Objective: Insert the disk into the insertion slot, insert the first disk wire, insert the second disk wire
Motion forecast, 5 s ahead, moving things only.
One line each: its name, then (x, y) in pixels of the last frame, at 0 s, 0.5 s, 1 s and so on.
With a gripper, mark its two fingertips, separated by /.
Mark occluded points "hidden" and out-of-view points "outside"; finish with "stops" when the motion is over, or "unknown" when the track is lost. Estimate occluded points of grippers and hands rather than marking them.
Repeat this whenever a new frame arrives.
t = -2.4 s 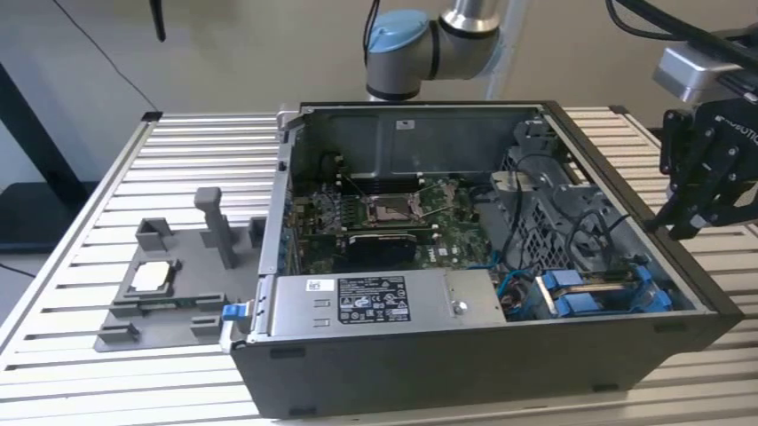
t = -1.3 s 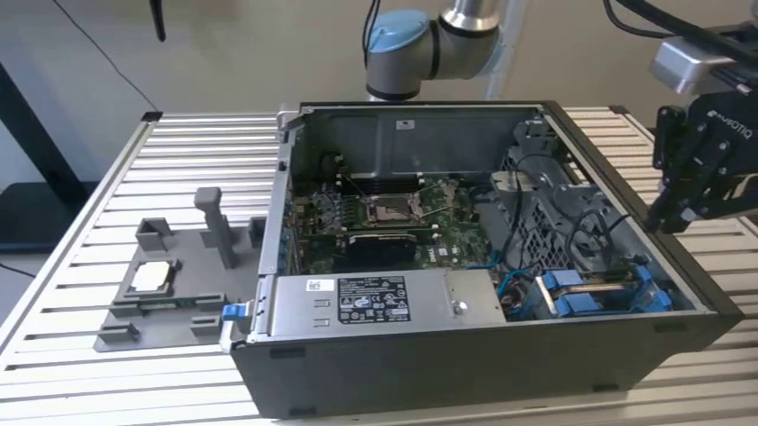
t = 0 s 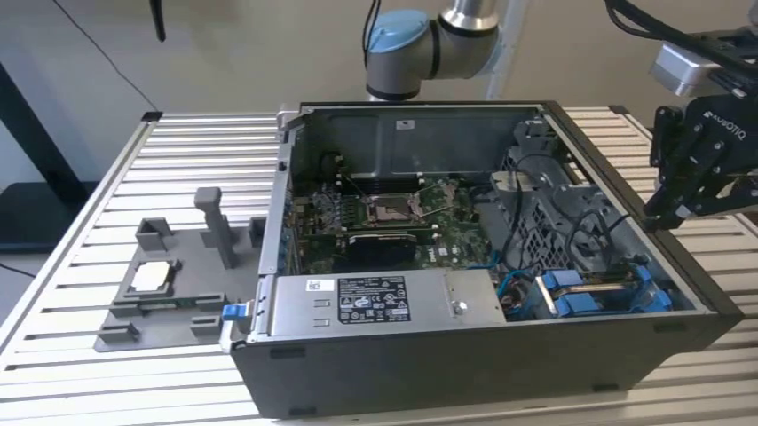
black disk cable: (609, 230) (609, 229) (608, 228) (606, 226) (606, 225) (604, 224) (598, 221) (591, 219) (586, 219) (582, 221) (579, 222)
gripper: (654, 210)/(665, 222) (650, 211)/(659, 223) (645, 212)/(655, 224) (646, 214)/(653, 222) (647, 215)/(651, 220) (646, 213)/(650, 217) (637, 208)/(641, 213) (626, 206)/(629, 210) (611, 206)/(615, 210) (599, 207)/(602, 212) (597, 210)/(600, 214)

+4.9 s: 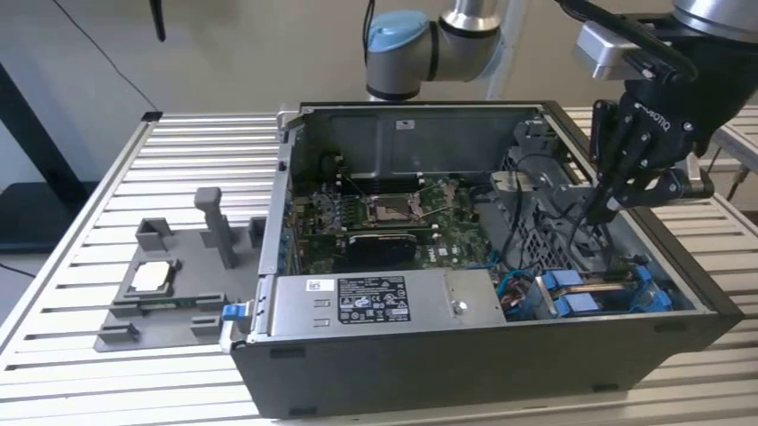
gripper: (597, 209)/(600, 214) (597, 210)/(600, 215) (598, 212)/(601, 217) (601, 214)/(604, 219) (606, 216)/(609, 220) (608, 218)/(612, 222) (610, 221)/(613, 225) (611, 224)/(615, 228) (613, 228)/(617, 233) (617, 232)/(621, 237) (617, 233)/(621, 238)

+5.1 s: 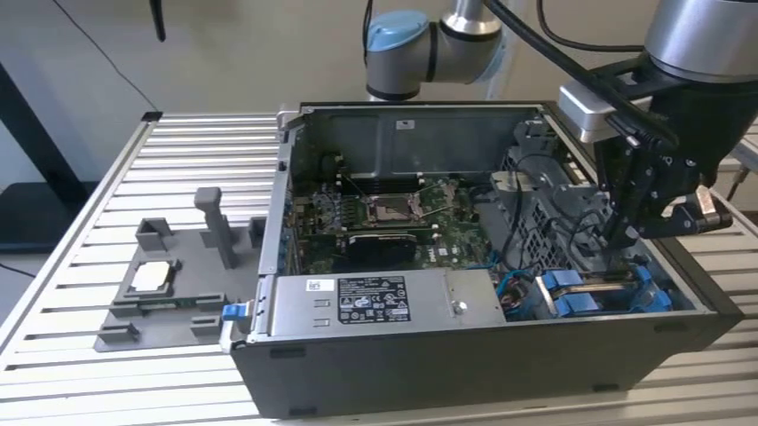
gripper: (617, 233)/(621, 238) (616, 235)/(620, 240) (614, 238)/(618, 243) (610, 239)/(614, 244) (609, 242)/(612, 247) (607, 245)/(611, 250) (606, 249)/(610, 254) (605, 252)/(609, 257) stops

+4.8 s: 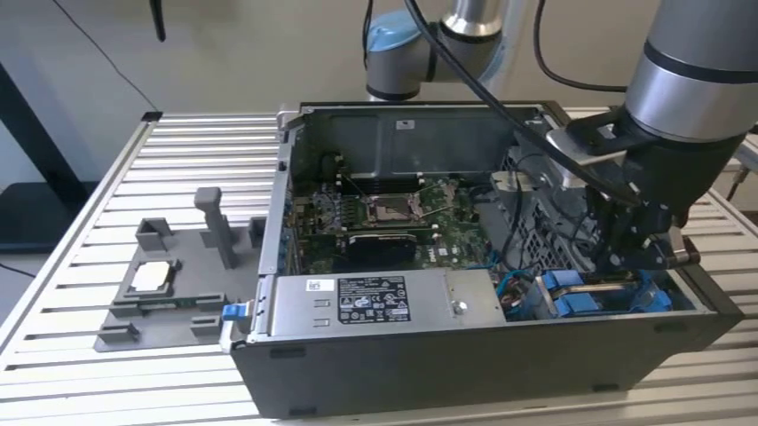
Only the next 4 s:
gripper: (604, 256)/(607, 261) (603, 257)/(606, 262) (602, 258)/(605, 263) (600, 260)/(603, 265) (597, 256)/(605, 268) (603, 247)/(611, 259) (610, 236)/(618, 248) (614, 227)/(623, 239) (623, 215)/(632, 226)

